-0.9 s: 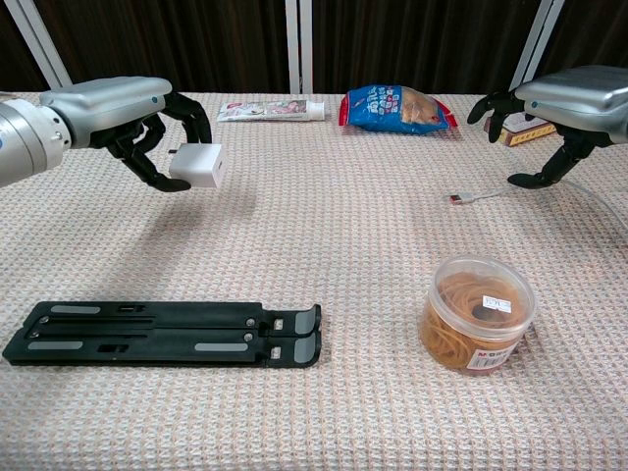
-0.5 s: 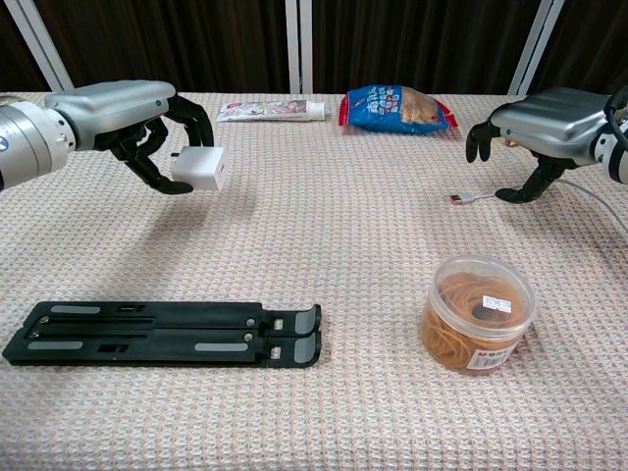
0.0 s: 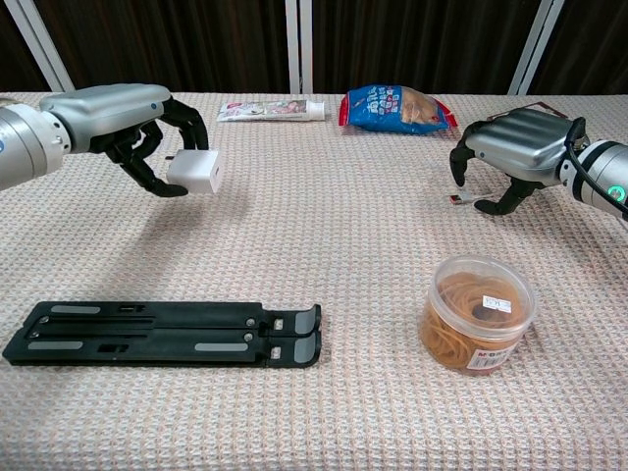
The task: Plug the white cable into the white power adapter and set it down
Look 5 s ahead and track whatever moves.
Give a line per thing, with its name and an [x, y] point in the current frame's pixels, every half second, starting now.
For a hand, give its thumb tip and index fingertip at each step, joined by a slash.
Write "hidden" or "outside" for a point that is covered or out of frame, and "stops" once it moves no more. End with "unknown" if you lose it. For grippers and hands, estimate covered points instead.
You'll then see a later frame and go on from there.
white power adapter: [194, 171] [190, 171] [190, 174] [182, 168] [197, 154] [215, 145] [232, 137] [245, 132] [257, 133] stops
white USB cable: [552, 181] [552, 181] [552, 181] [557, 171] [554, 171] [538, 178] [491, 203] [468, 216] [460, 220] [458, 222] [455, 227]
left robot hand: [185, 191]/[203, 150] [182, 191]/[199, 150] [181, 194]/[199, 153] [174, 187]/[192, 147] [188, 173]/[206, 132] [205, 164]/[225, 123] [223, 157]/[240, 116] [237, 152]/[253, 112] [250, 153]/[263, 112] [251, 155]/[266, 114] [255, 156]/[266, 116]
right robot hand: [477, 204]/[460, 184] [469, 205]/[459, 189] [469, 204]/[463, 193] [465, 179]/[462, 165] [445, 160]/[442, 146] [411, 144]/[408, 131] [348, 148]/[345, 136] [315, 143]/[314, 130] [305, 144]/[304, 131] [302, 144]/[301, 131] [298, 147]/[297, 132]

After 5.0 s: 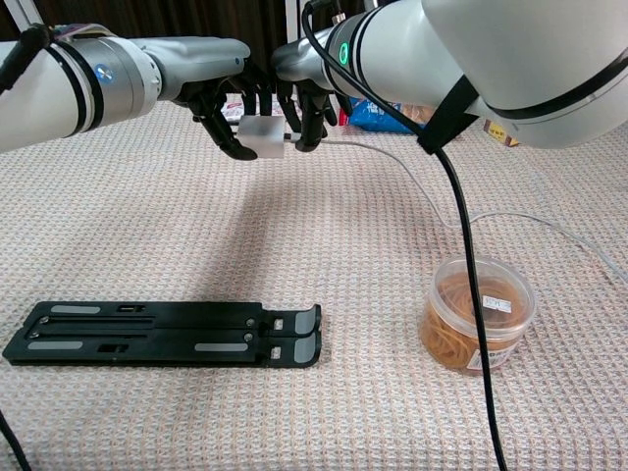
white power adapter: [260, 136] [260, 139] [259, 140] [258, 139] [259, 138] [261, 138] [262, 138] [263, 140] [261, 147] [241, 172] [230, 185]
white USB cable: [455, 227] [452, 225] [451, 224] [450, 223] [451, 224] [451, 225] [451, 225] [449, 226] [448, 227] [444, 230] [442, 228]
left robot hand: [255, 156]/[266, 116] [256, 160]/[266, 119] [256, 160]/[264, 119] [255, 158]/[261, 118] [256, 158]/[261, 118] [257, 157]/[263, 118] [258, 158]/[264, 118] [260, 161]/[266, 119] [257, 167]/[266, 126] [231, 185]/[250, 152] [148, 159]/[176, 118]
right robot hand: [298, 147]/[297, 132] [294, 147]/[292, 132] [294, 149]/[291, 132] [303, 147]/[297, 129] [310, 144]/[305, 132] [313, 149]/[307, 135] [308, 147]/[305, 133] [302, 148]/[300, 133] [317, 150]/[311, 119] [374, 140]/[352, 50] [492, 122]/[474, 26]

